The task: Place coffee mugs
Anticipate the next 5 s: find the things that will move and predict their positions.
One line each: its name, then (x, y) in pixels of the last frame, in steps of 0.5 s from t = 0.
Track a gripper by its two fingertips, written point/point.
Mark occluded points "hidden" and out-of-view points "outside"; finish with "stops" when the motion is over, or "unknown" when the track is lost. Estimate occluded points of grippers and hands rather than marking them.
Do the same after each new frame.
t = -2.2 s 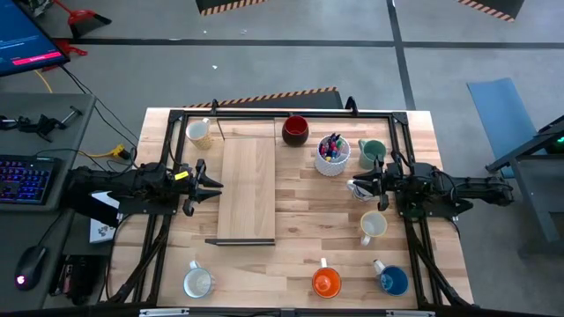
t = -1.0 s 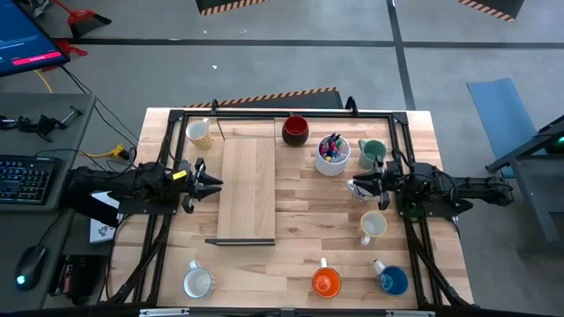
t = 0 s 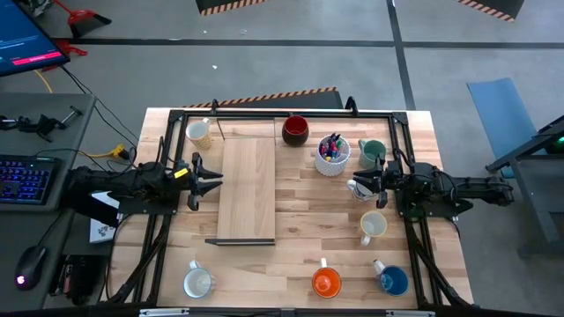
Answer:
green mug: (371, 154) (371, 154) (371, 154) (371, 154) (371, 154) (371, 154) (371, 154) (371, 154) (371, 150) (370, 146) (372, 124)
robot's right gripper: (353, 178)/(353, 174) (356, 172)/(357, 168) (359, 150)/(361, 146) (378, 141)/(381, 139) (377, 137)/(380, 134) (374, 141)/(382, 135) (373, 144)/(380, 138) (371, 146)/(378, 140) (372, 144)/(376, 141) (374, 141)/(374, 141) (386, 117)/(386, 117)

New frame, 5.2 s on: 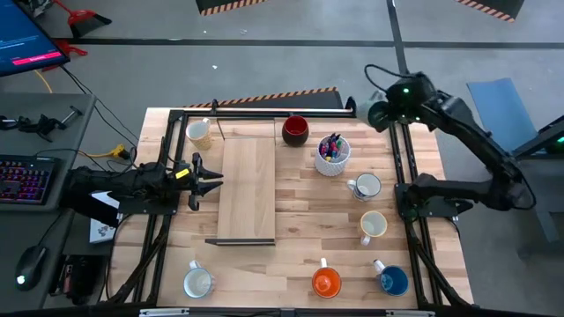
green mug: (373, 113) (331, 117) (290, 144) (274, 153) (268, 173) (264, 186) stops
robot's right gripper: (381, 106)/(381, 106) (338, 110)/(338, 110) (295, 134)/(295, 134) (277, 144)/(277, 144) (269, 164)/(269, 164) (264, 178)/(264, 178) (263, 180)/(263, 180) (264, 180)/(264, 180) (263, 180)/(263, 175) (261, 176)/(261, 170) (258, 177)/(257, 170)

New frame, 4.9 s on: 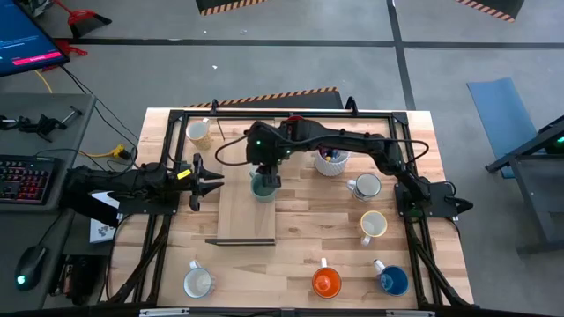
green mug: (263, 188) (263, 188) hidden hidden hidden hidden (258, 162) (257, 159) (255, 156) (254, 152) (253, 148)
robot's right gripper: (257, 172)/(256, 166) (265, 200)/(264, 194) (268, 211)/(267, 205) (267, 206)/(267, 204) (267, 198)/(267, 196) (265, 182)/(265, 181) (260, 183)/(260, 181) (253, 182)/(253, 182) (254, 179)/(254, 179) (256, 167)/(256, 167) (256, 165)/(256, 165)

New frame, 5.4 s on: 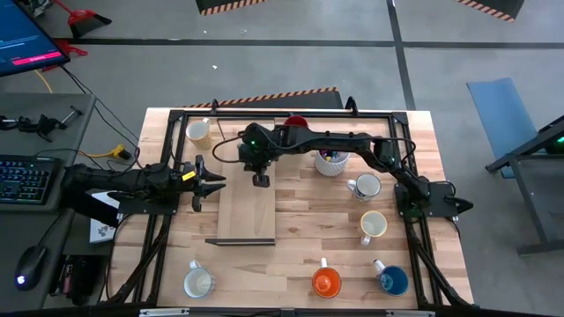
green mug: (253, 148) hidden hidden hidden hidden hidden hidden (263, 140) stops
robot's left gripper: (226, 179)/(226, 185) (226, 179)/(226, 185) (226, 179)/(226, 185) (226, 179)/(226, 185) (226, 179)/(226, 185) (226, 179)/(226, 185) (226, 178)/(226, 183) (226, 177)/(226, 182) (224, 168)/(225, 173) (195, 136)/(200, 139) (197, 129)/(202, 132)
robot's right gripper: (245, 169)/(245, 169) (244, 158)/(244, 158) (249, 154)/(249, 154) (251, 148)/(251, 148) (251, 145)/(251, 145) (241, 151)/(241, 151) (284, 180)/(284, 180) (322, 200)/(322, 200) (332, 185)/(332, 185) (339, 181)/(339, 181) (337, 181)/(337, 181)

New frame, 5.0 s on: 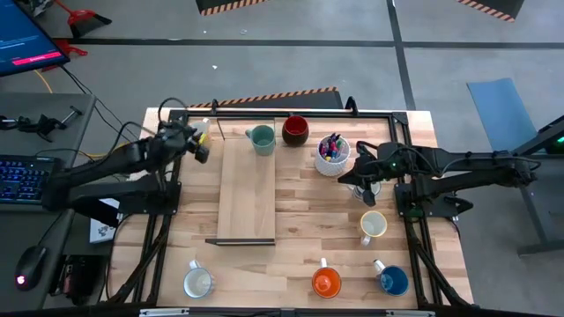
tall yellow patterned mug: (199, 134) (199, 134) (199, 134) (199, 134) (211, 134) (224, 133) (236, 133) stops
robot's left gripper: (197, 128)/(202, 131) (198, 132)/(202, 135) (198, 135)/(205, 139) (203, 141)/(208, 144) (205, 140)/(205, 140) (220, 153)/(220, 153) (232, 153)/(232, 153) (235, 148)/(235, 148) stops

